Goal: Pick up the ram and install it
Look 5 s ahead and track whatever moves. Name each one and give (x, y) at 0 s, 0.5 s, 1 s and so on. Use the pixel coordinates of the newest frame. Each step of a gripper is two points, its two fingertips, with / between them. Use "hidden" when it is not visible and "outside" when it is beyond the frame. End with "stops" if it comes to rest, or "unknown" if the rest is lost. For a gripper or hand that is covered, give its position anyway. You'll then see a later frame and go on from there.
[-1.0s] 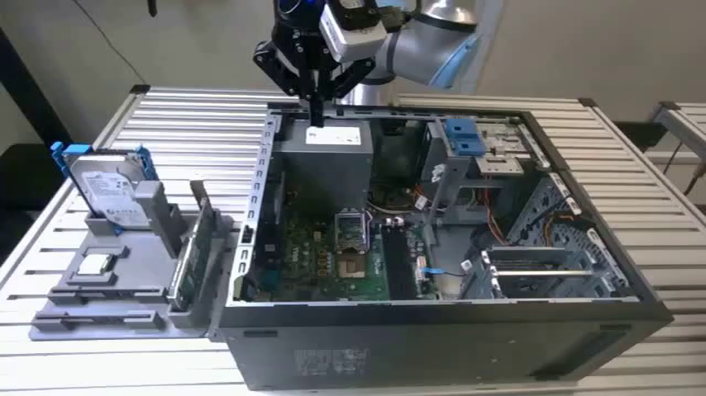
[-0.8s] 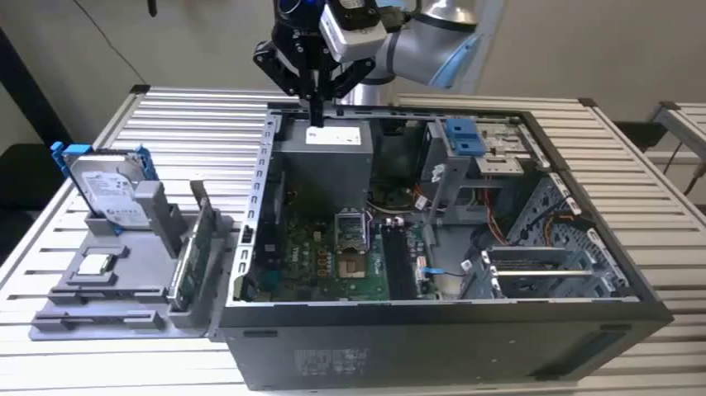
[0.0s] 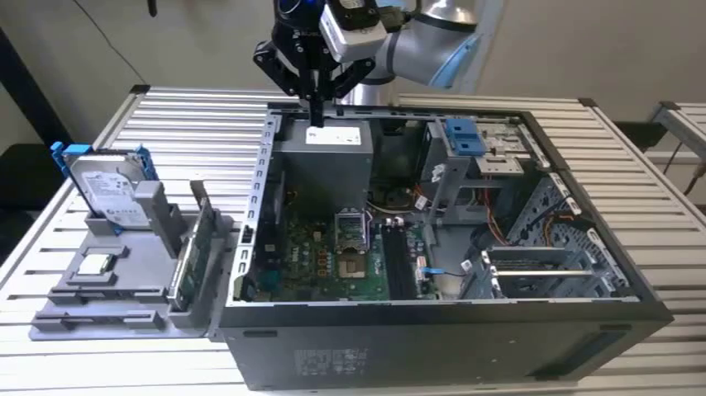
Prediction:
gripper: (318, 125)/(317, 125) (318, 125)/(317, 125) (311, 125)/(310, 125) (301, 125)/(301, 125) (291, 125)/(291, 125) (282, 125)/(282, 125) (274, 125)/(273, 125) (268, 125)/(267, 125) (264, 126)/(263, 126) (256, 126)/(256, 126) (245, 127)/(244, 127)

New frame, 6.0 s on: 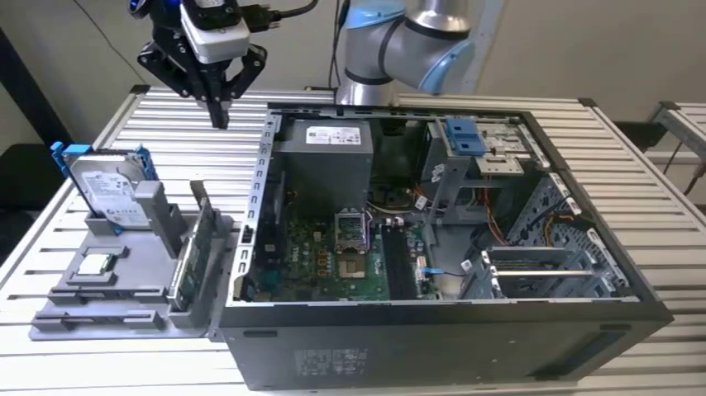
gripper: (224, 127)/(223, 127) (212, 127)/(212, 127) (202, 127)/(201, 127) (192, 127)/(191, 127) (185, 127)/(184, 127) (173, 127)/(172, 127) (162, 128)/(162, 127) (150, 128)/(149, 128) (137, 128)/(137, 128) (125, 128)/(125, 128) (114, 129)/(113, 129)

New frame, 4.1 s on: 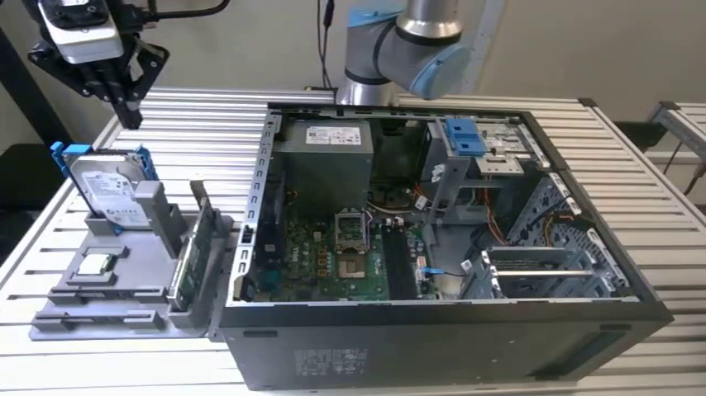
gripper: (135, 128)/(134, 128) (123, 128)/(122, 128) (112, 129)/(111, 129) (102, 129)/(101, 129) (94, 130)/(93, 130) (87, 130)/(87, 130) (87, 130)/(86, 130) (86, 133)/(85, 133) (83, 137)/(83, 137) (81, 140)/(81, 140) (79, 143)/(79, 143)

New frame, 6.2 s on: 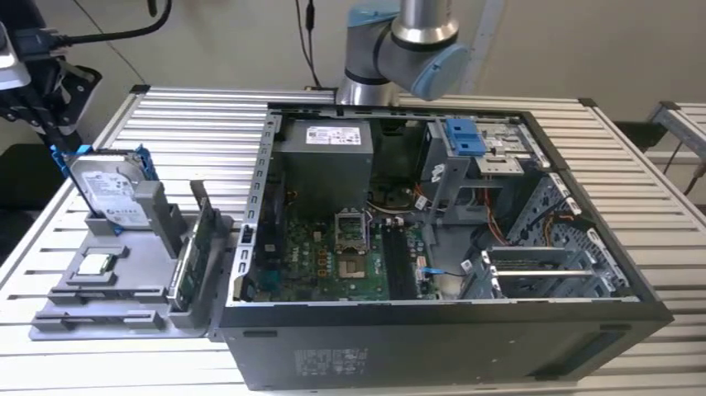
gripper: (71, 152)/(71, 152) (67, 159)/(66, 159) (62, 165)/(61, 165) (57, 174)/(56, 174) (53, 181)/(52, 181) (49, 188)/(49, 188) (46, 195)/(46, 195) (42, 202)/(42, 202) (35, 213)/(34, 213) (29, 223)/(28, 223) (25, 230)/(24, 230)

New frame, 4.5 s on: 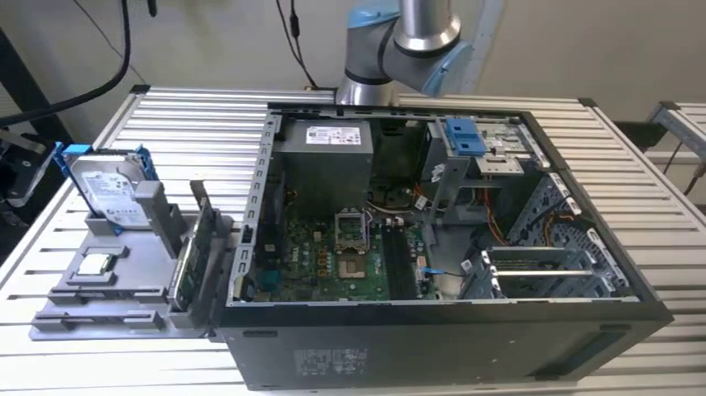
gripper: (29, 223)/(28, 223) (25, 230)/(24, 230) (21, 237)/(20, 237) stops

